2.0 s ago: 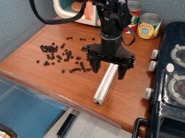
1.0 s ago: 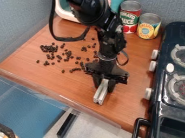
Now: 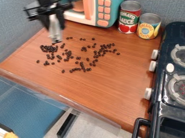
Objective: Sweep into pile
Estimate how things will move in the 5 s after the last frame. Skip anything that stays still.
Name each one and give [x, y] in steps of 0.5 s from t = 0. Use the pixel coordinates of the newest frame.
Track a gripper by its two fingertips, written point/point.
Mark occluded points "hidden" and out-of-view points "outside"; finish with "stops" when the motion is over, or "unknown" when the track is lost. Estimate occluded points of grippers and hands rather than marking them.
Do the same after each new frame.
silver aluminum bar: [53, 17] [31, 41] [30, 42] [28, 39] [24, 43] [22, 47] [26, 50] [30, 52] [34, 52] [42, 53] [53, 55]
dark coffee beans: [76, 54] [76, 54] [76, 54] [76, 54] [76, 54] [76, 54] [76, 54] [76, 54] [76, 54] [77, 54] [80, 54]
black robot gripper: [49, 31]/[63, 29] [26, 53]/[39, 52] [25, 53]/[37, 53] [20, 48]/[31, 51] [15, 51]/[27, 54] [13, 55]/[24, 59] [17, 58]/[29, 61] [22, 60]/[33, 63] [26, 60]/[38, 63] [34, 62]/[46, 64] [47, 64]/[58, 66]

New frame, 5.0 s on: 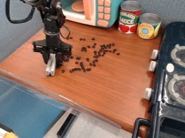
silver aluminum bar: [53, 55] [69, 57] [80, 59] [87, 59] [85, 54] [68, 41] [52, 27] [44, 26] [42, 32] [43, 37] [57, 38]
dark coffee beans: [80, 54] [86, 55] [91, 56] [95, 56] [98, 57] [100, 57] [103, 57] [103, 57] stops
black robot gripper: [47, 64]/[58, 66] [62, 67]/[75, 68] [74, 69]/[86, 70] [81, 70]/[94, 70] [79, 65]/[92, 65] [63, 52]/[76, 52] [46, 39]/[59, 39] [38, 37]/[50, 37] [34, 41]/[45, 43] [35, 44]/[44, 48] [48, 45]/[58, 48]

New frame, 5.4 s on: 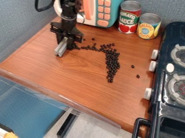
silver aluminum bar: [67, 38] [81, 39] [91, 41] [98, 49] [101, 53] [102, 55] [94, 43] [89, 39] [90, 39] [95, 43] [100, 49]
dark coffee beans: [105, 57] [107, 58] [109, 58] [112, 61] [113, 63] [114, 65] [115, 66] [116, 66] stops
black robot gripper: [59, 45]/[69, 49] [72, 45]/[81, 49] [82, 48]/[91, 53] [89, 53]/[98, 60] [92, 57]/[101, 64] [92, 58]/[102, 66] [85, 50]/[95, 55] [82, 44]/[90, 49] [83, 40]/[90, 47] [88, 42]/[94, 50] [92, 49]/[99, 56]

